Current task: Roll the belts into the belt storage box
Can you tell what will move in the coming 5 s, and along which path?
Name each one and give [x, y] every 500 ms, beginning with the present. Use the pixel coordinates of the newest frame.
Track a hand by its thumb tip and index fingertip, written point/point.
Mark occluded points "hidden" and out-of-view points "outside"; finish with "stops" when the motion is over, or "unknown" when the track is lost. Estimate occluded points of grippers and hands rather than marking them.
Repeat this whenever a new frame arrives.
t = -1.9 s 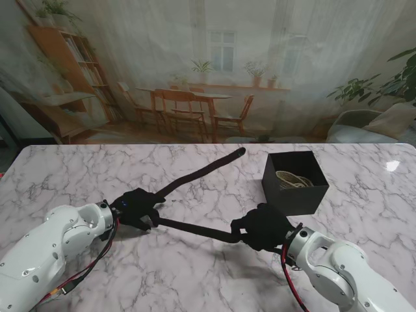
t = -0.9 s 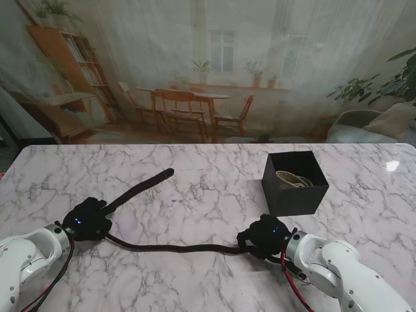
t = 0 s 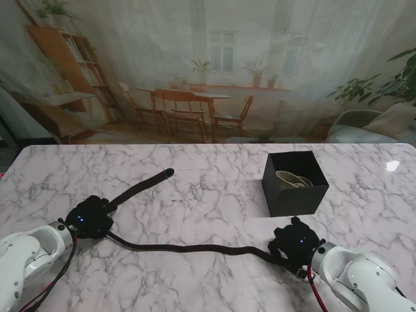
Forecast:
left hand: [105, 235]/[112, 225] [108, 235]/[117, 220] [112, 235]/[122, 215] [118, 234]/[129, 210] [133, 226]/[141, 204] [148, 218]/[153, 198] [150, 216]/[155, 197] [150, 216]/[154, 196] [150, 215]/[154, 196] [152, 215]/[156, 196] [154, 216]/[158, 197]
right hand: [281, 261]/[272, 252] [283, 255]/[273, 244] [285, 249]/[275, 236] [285, 244]/[276, 230] [283, 244]/[276, 232] [280, 244]/[276, 234] [276, 244]/[270, 231] [271, 244]/[264, 227] [271, 242]/[262, 223] [292, 235]/[277, 220] [291, 232]/[281, 227]

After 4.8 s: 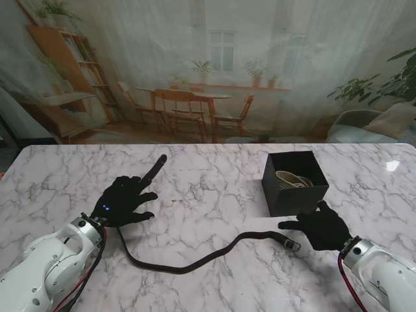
dark brown belt: [181, 231] [181, 231] [182, 228] [183, 226] [183, 225] [184, 226] [186, 227] [187, 226] [190, 226] [190, 224] [191, 223]
right hand: [300, 229]/[279, 226] [278, 237]/[284, 228] [273, 238]/[278, 228] [270, 241]/[269, 231] [268, 242]/[261, 238] [270, 251]/[262, 244] [274, 266]/[266, 250] [269, 263]/[265, 246] [262, 260]/[263, 237] [257, 251]/[255, 237] [257, 250]/[250, 238]

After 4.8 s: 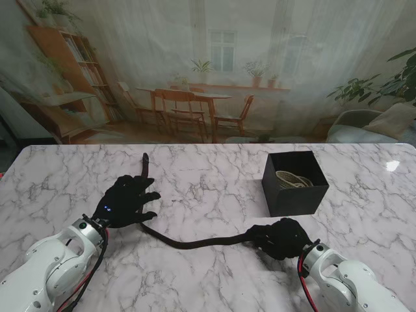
dark brown belt: [190, 222] [194, 223] [195, 224] [196, 224] [197, 224] [197, 220] [200, 219] [206, 218] [210, 218] [214, 219] [213, 216]
right hand: [255, 243]/[248, 234] [260, 258]/[253, 243] [262, 267]/[254, 248] [258, 262]/[254, 240] [252, 253]/[252, 237] [248, 248]/[247, 236] [250, 253]/[243, 243] [256, 262]/[248, 246] [258, 258]/[250, 237] [254, 257]/[251, 226] [253, 256]/[250, 226]

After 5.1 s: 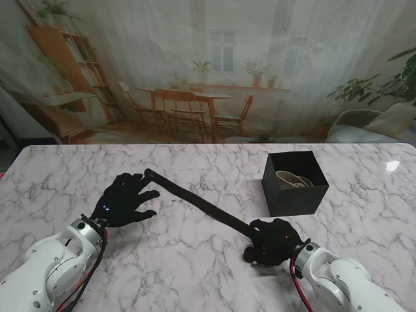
dark brown belt: [213, 216] [213, 216] [215, 216] [222, 220] [224, 223] [226, 229] [224, 229] [221, 229] [219, 228] [216, 226] [217, 223]
right hand: [253, 255]/[250, 226] [251, 252]/[249, 219] [250, 247]/[250, 226] [251, 245]/[236, 231] [254, 251]/[245, 240] [258, 265]/[242, 246] [256, 261]/[244, 243] [253, 257]/[246, 240] [250, 252]/[246, 236] [245, 248]/[238, 232] [242, 246]/[230, 235]

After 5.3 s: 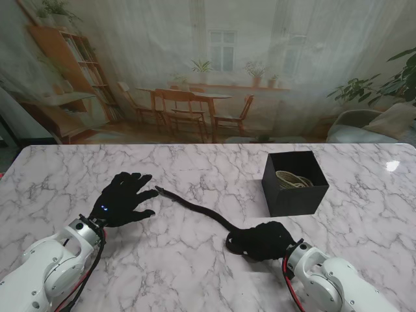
dark brown belt: [218, 224] [218, 223] [218, 221] [222, 216] [222, 220] [226, 223] [230, 223] [232, 224] [233, 226] stops
right hand: [242, 247]/[231, 236] [242, 245]/[230, 232] [243, 242]/[231, 227] [247, 236]/[236, 221] [245, 244]/[235, 234] [251, 254]/[237, 240] [251, 252]/[238, 239] [251, 252]/[239, 237] [252, 257]/[241, 235] [254, 261]/[242, 234] [258, 263]/[243, 232]

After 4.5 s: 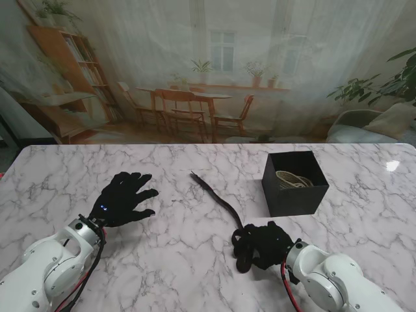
dark brown belt: [233, 228] [234, 228] [232, 224] [238, 224] [246, 228] [250, 231] [254, 233] [257, 234] stops
right hand: [254, 261]/[242, 234] [258, 263]/[243, 232] [253, 258]/[241, 228] [253, 251]/[245, 233] [248, 254]/[242, 239] [249, 258]/[243, 241] [255, 261]/[246, 241] [257, 262]/[248, 242] [254, 261]/[247, 243] [258, 262]/[252, 242] [252, 259]/[246, 240]

